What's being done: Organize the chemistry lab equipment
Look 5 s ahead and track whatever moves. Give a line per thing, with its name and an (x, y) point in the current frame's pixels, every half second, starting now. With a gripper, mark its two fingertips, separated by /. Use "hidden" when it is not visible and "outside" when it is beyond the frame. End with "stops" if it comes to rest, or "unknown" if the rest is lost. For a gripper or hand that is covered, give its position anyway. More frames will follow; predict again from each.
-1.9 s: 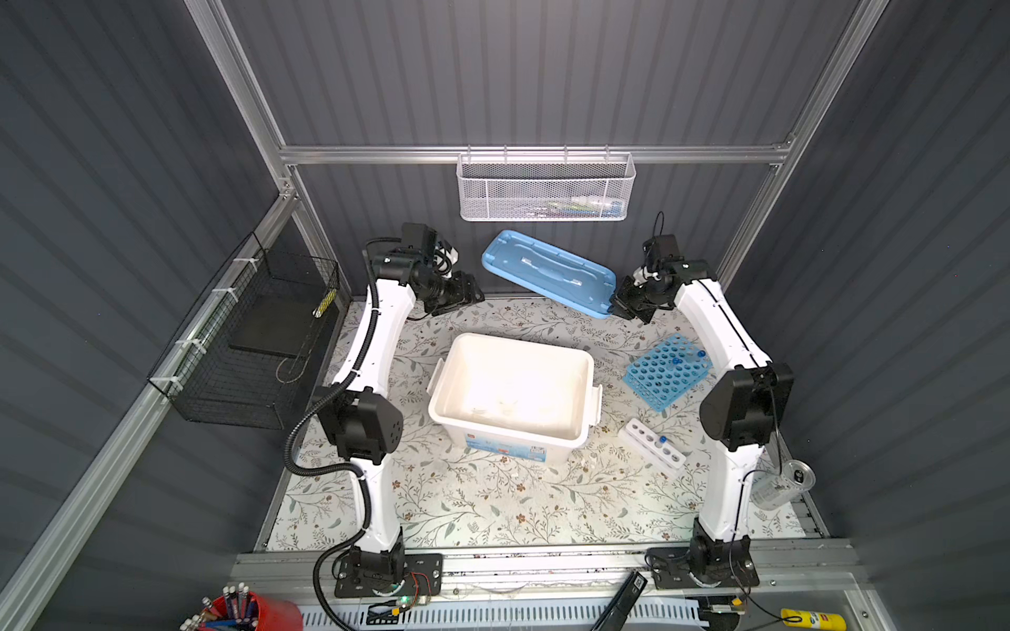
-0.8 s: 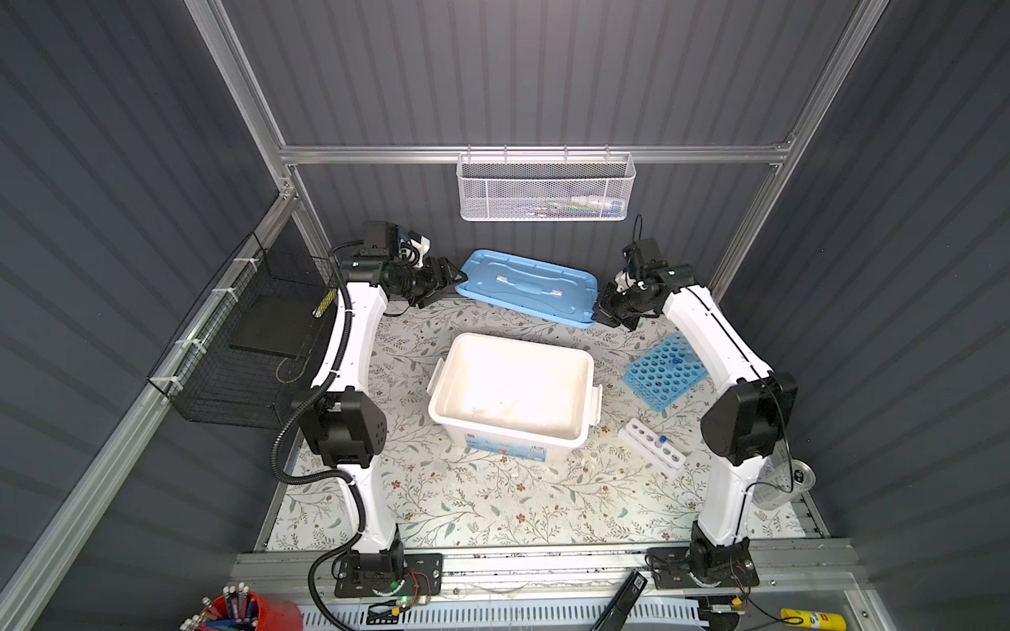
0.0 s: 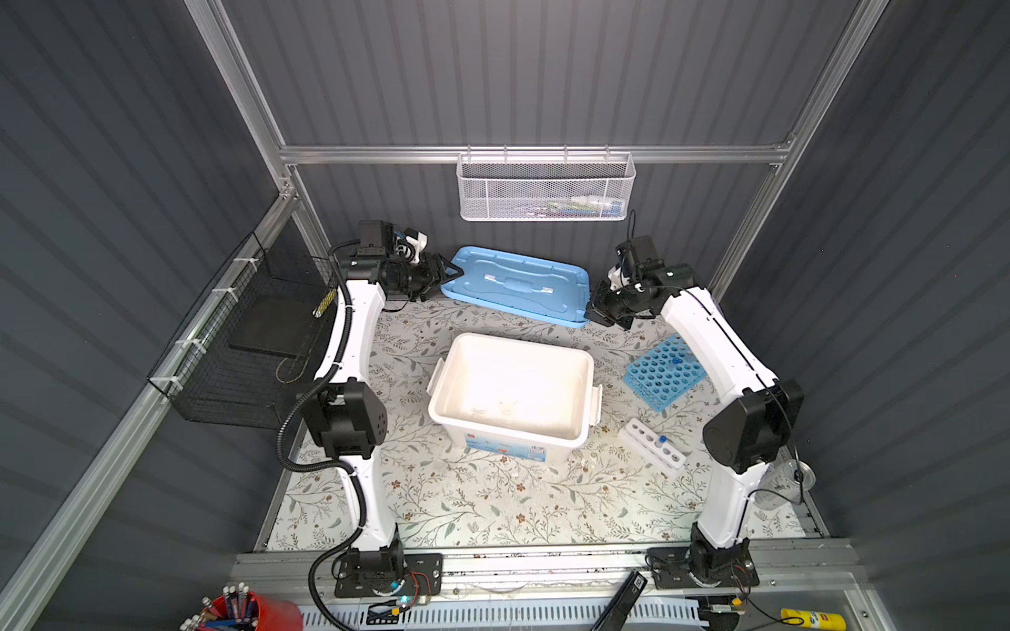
blue plastic lid: (516, 287) (511, 279) (504, 289) (499, 289) (498, 283) (501, 288) (502, 295) (503, 306) (524, 303) (524, 309) (521, 297)
robot's left gripper: (450, 284)/(463, 272) (456, 281)/(458, 278) (449, 282)/(452, 280) (447, 277)/(450, 275) (446, 275)/(449, 273) (447, 288)/(450, 284) (448, 292)/(451, 288) (431, 286)/(451, 259) (410, 274)/(432, 255) (418, 274)/(439, 265) (424, 274)/(443, 272)
robot's right gripper: (585, 315)/(586, 316) (582, 314)/(583, 314) (572, 291)/(586, 298) (562, 308)/(581, 307) (519, 343)/(538, 323) (516, 354)/(533, 330) (525, 335)/(531, 326) (529, 331)/(535, 322) (544, 334)/(552, 327) (544, 344)/(551, 338) (549, 333)/(554, 329)

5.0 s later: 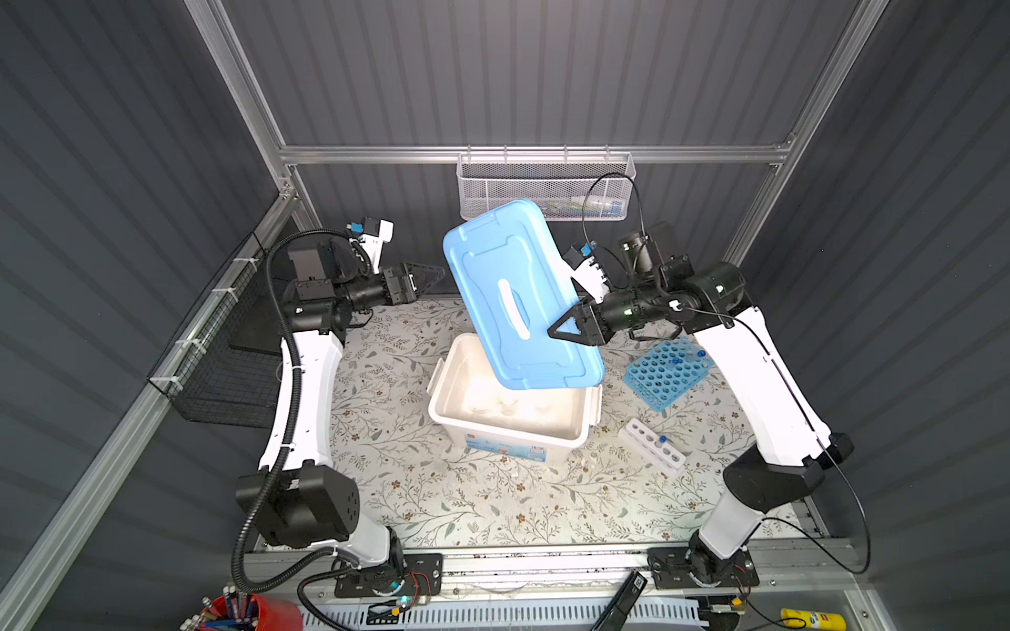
blue plastic lid: (521, 297) (496, 306) (495, 303) (497, 300) (485, 310) (466, 325) (472, 327) (473, 328) (472, 334) (475, 344) (488, 363)
robot's left gripper: (424, 274)/(443, 272) (432, 279)/(445, 276) (438, 279)/(441, 276) (438, 277)/(439, 274) (440, 274)/(442, 270) (441, 272)/(441, 272) (441, 272)/(441, 272) (439, 275)/(439, 275) (437, 287)/(437, 287) (434, 306)/(434, 306) (430, 357)/(432, 355)
robot's right gripper: (549, 333)/(554, 329) (529, 333)/(532, 333) (530, 323)/(531, 324) (527, 318)/(529, 322) (539, 301)/(546, 309) (545, 303)/(554, 313) (524, 313)/(540, 324) (519, 353)/(538, 369) (506, 361)/(522, 379) (509, 359)/(527, 374) (524, 338)/(547, 348)

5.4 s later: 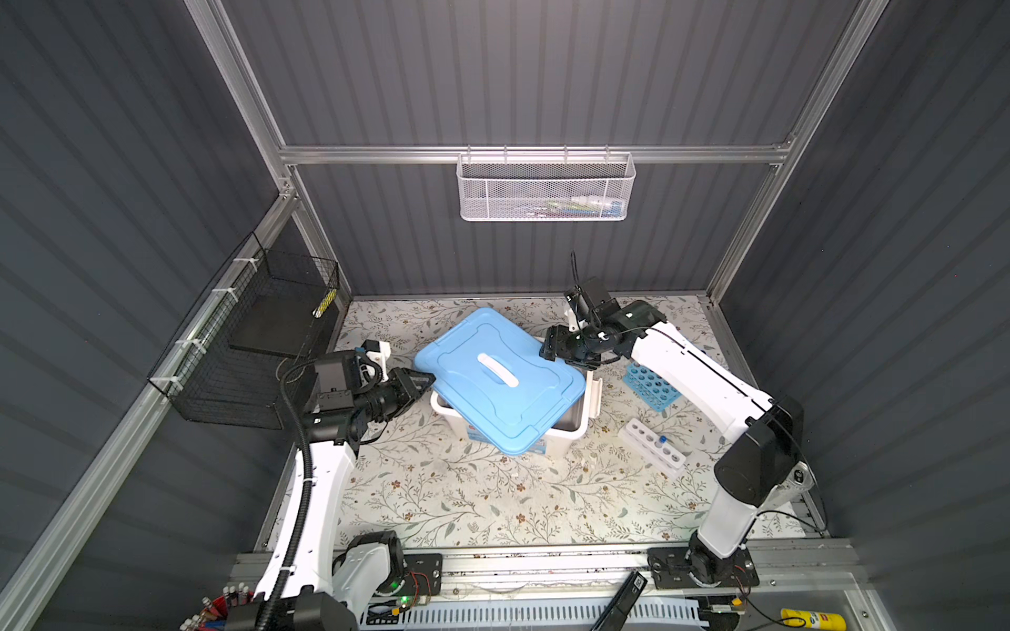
blue plastic lid: (499, 379) (499, 379) (499, 379) (498, 379) (497, 379) (500, 379) (513, 380) (517, 379) stops
robot's left gripper: (427, 383)/(433, 377) (408, 346)/(426, 334) (423, 332)/(441, 324) (433, 336)/(450, 329) (432, 350)/(449, 343) (432, 365)/(449, 357) (444, 374)/(461, 367) (449, 375)/(466, 367) (451, 371)/(471, 363) (436, 353)/(461, 342) (434, 364)/(453, 349)
robot's right gripper: (541, 353)/(567, 360) (558, 354)/(587, 362) (553, 391)/(582, 402) (544, 398)/(571, 410) (545, 394)/(572, 406) (552, 376)/(579, 388) (564, 373)/(592, 384) (567, 370)/(596, 379) (575, 373)/(605, 381) (587, 372)/(618, 387) (597, 371)/(620, 392)

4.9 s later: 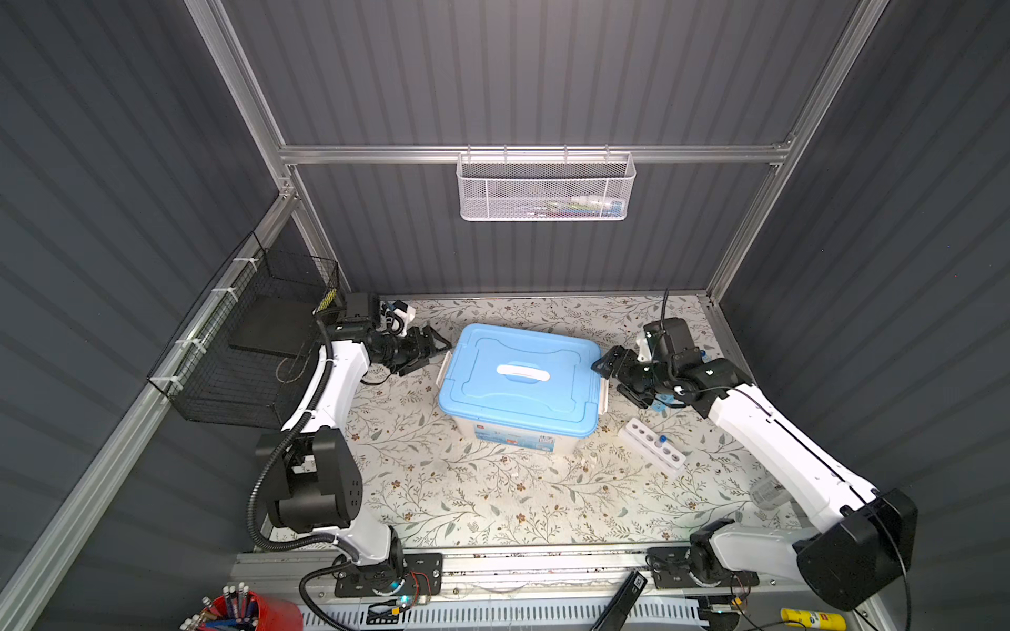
robot's left gripper: (431, 360)/(452, 346) (442, 371)/(459, 355) (454, 371)/(468, 358) (459, 371)/(475, 360) (463, 372)/(479, 363) (465, 370)/(478, 366) (471, 365)/(480, 363) (472, 364)/(493, 363) (469, 363)/(503, 360) (466, 366)/(495, 363) (466, 362)/(481, 361)
robot's right gripper: (594, 366)/(617, 387) (600, 370)/(617, 393) (587, 378)/(600, 401) (591, 374)/(610, 392) (587, 385)/(610, 399) (588, 385)/(611, 394) (600, 385)/(615, 390) (594, 382)/(618, 387) (589, 379)/(619, 387) (585, 378)/(614, 387) (585, 376)/(613, 382)

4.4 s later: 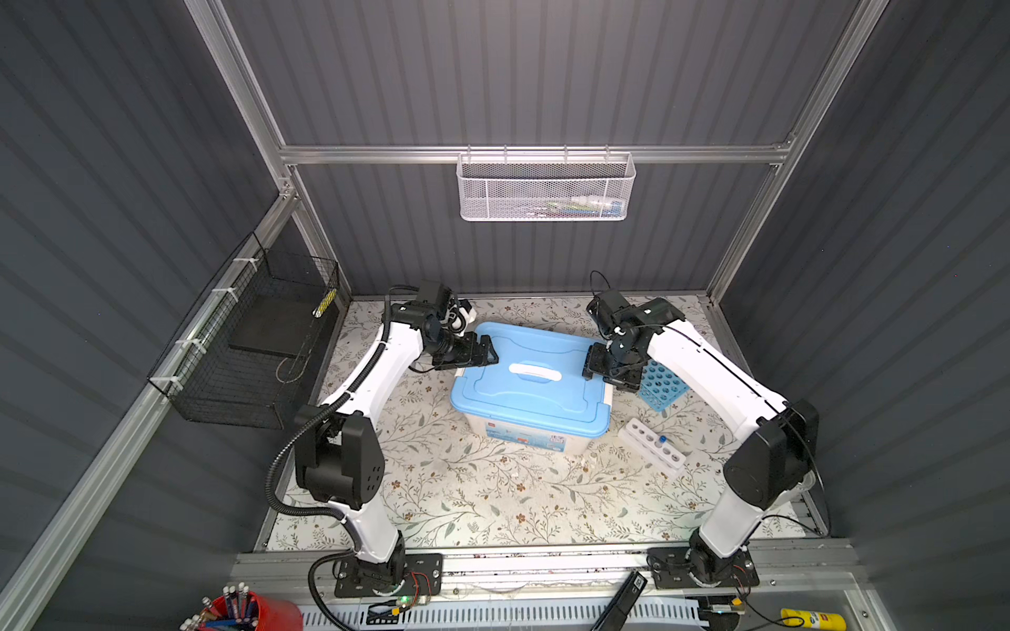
robot's left gripper: (467, 364)/(499, 361) (467, 363)/(484, 362) (465, 359)/(479, 360) (465, 357)/(477, 358) (465, 355)/(474, 356) (454, 352)/(484, 354) (451, 347)/(488, 346) (400, 325)/(444, 323) (392, 377)/(432, 379) (393, 389)/(432, 388) (397, 390)/(435, 390)
robot's right gripper: (586, 378)/(615, 388) (586, 376)/(613, 382) (585, 376)/(612, 381) (585, 375)/(612, 380) (584, 375)/(613, 380) (575, 369)/(605, 375) (555, 348)/(586, 358) (580, 320)/(622, 327) (626, 359)/(670, 363) (661, 372)/(706, 380) (666, 379)/(706, 386)

